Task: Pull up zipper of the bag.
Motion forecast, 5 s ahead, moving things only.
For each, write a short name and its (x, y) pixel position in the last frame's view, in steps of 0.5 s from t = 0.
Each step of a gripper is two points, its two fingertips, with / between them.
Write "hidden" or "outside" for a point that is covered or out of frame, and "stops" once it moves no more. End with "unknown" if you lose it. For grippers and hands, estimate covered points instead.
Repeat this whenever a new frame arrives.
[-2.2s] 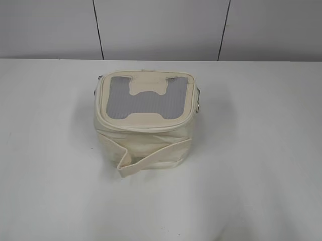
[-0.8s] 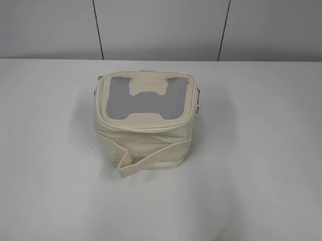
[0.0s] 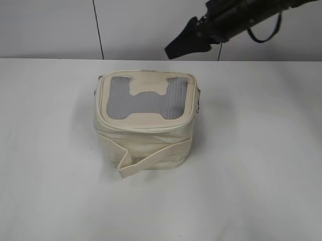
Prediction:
robot's left gripper: outside outside outside (27, 55)/(34, 56) (62, 91)/(73, 101) (82, 88)/(91, 100) (88, 88)/(98, 99) (94, 83)/(100, 91) (96, 88)/(101, 95) (100, 81)/(103, 85) (98, 89)/(98, 89)
robot's right gripper: (169, 54)/(181, 49) (117, 64)/(127, 58) (122, 76)/(123, 74) stops

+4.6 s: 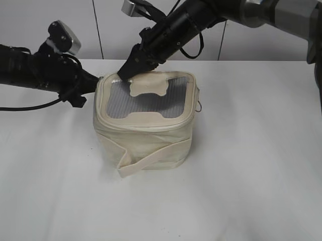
metal ring zipper pull: (95, 82) (92, 82) (83, 96) (89, 112) (135, 133) (149, 141) stops
robot's left gripper: (101, 84)/(103, 87) (94, 88)/(94, 88) (74, 98)/(74, 98) (68, 124)/(68, 124) (124, 151)/(124, 151) (157, 153)/(160, 157) (120, 98)/(133, 108) (148, 54)/(154, 60) (163, 64)/(168, 70) (165, 76)/(166, 77) (165, 76)/(166, 77)
robot's right gripper: (122, 76)/(123, 75) (122, 76)/(123, 75) (121, 76)/(122, 76) (120, 75)/(121, 75) (121, 74)/(122, 74) (121, 73)/(128, 73) (171, 46)/(183, 49) (211, 83)/(223, 85) (209, 98)/(220, 96) (208, 98)/(219, 95) (197, 112)/(208, 106)

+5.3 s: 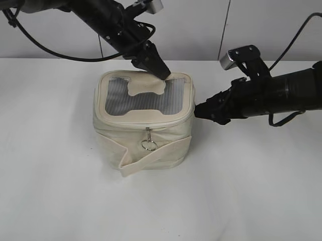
metal ring zipper pull: (195, 101) (194, 101) (196, 102) (188, 124) (176, 138) (160, 140) (151, 142) stops
robot's left gripper: (165, 76)/(166, 77) (165, 76)/(166, 77) (165, 76)/(166, 77) (166, 77)/(167, 78) (168, 75)/(169, 76) (169, 72)/(173, 74) (124, 34)/(133, 36) (58, 50)/(68, 53) outside stops
robot's right gripper: (196, 111)/(208, 105) (188, 110)/(200, 105) (189, 106)/(190, 106) (208, 130)/(209, 130) (158, 155)/(159, 155) (142, 164)/(150, 160) (214, 149)/(236, 146) (286, 182)/(313, 177) outside outside outside

